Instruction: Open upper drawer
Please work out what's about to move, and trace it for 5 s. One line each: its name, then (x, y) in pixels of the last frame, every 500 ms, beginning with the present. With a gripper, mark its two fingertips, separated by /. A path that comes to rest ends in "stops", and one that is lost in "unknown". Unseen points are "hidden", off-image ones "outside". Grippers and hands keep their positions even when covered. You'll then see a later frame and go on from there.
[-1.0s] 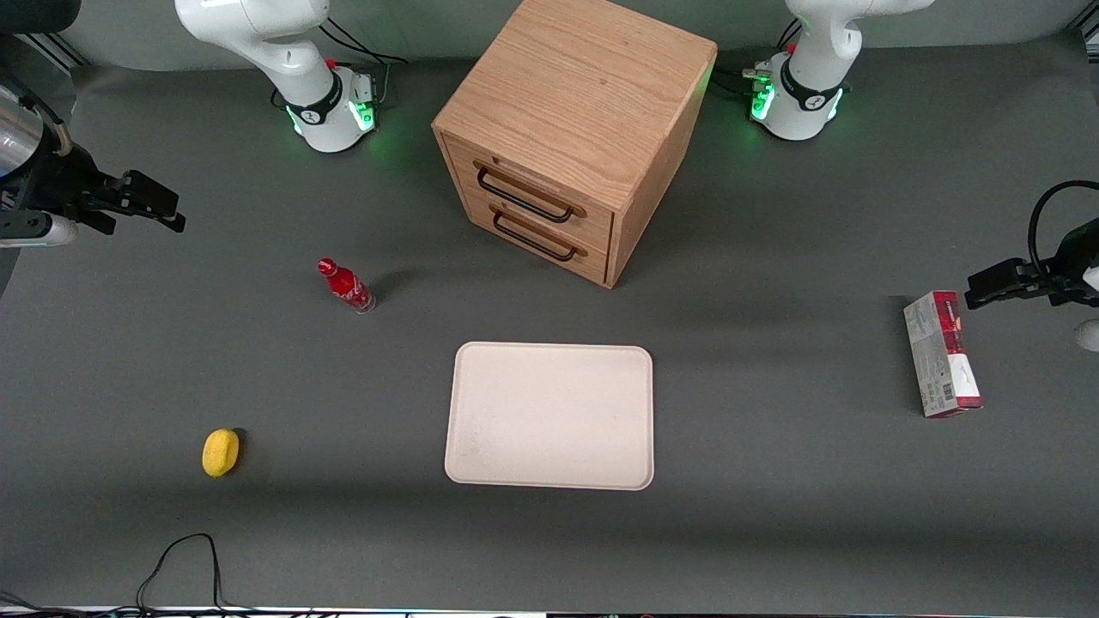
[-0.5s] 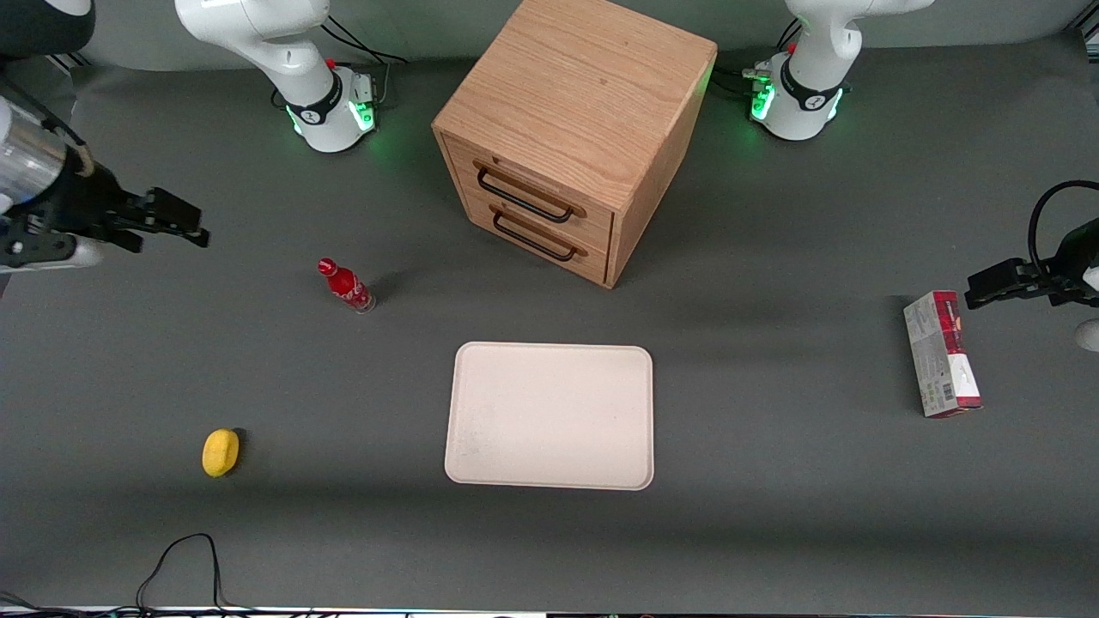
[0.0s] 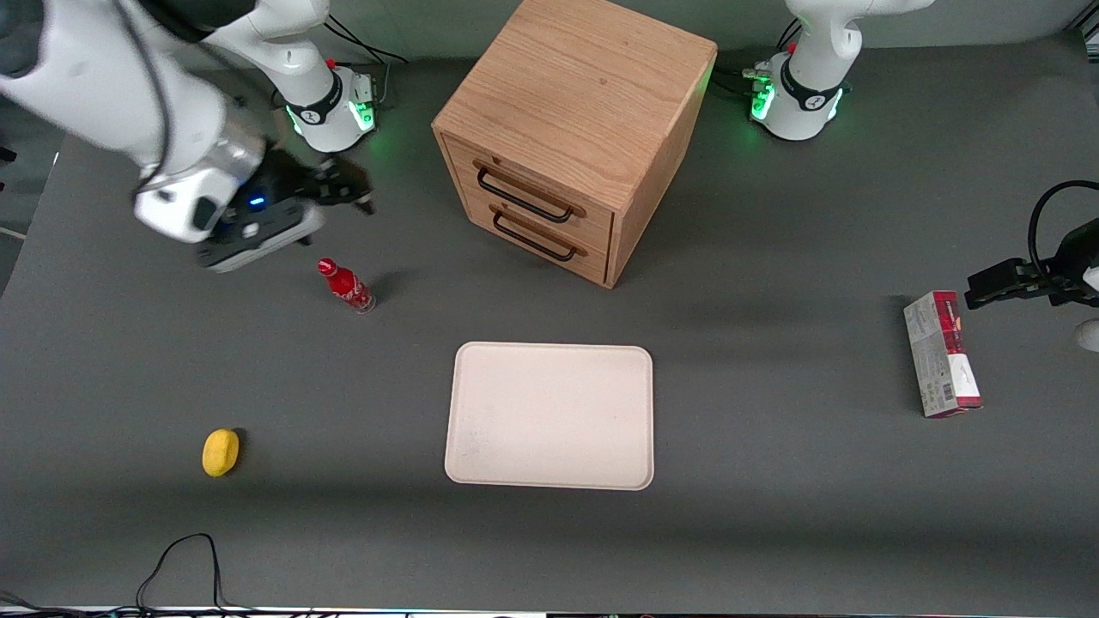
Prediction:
wooden upper drawer with black handle: (563, 132) (563, 132) (563, 132) (563, 132) (562, 135) (547, 158) (521, 202) (495, 246) (486, 261) stops
gripper: (311, 238)/(369, 210) (451, 193)/(487, 141) (482, 211)/(509, 159) (495, 234)/(521, 186) (498, 248)/(524, 203) (479, 280)/(506, 235) (417, 350)/(444, 302) (386, 386)/(416, 337) (275, 412)/(329, 360) (161, 312)/(226, 293) (130, 222)/(191, 221)

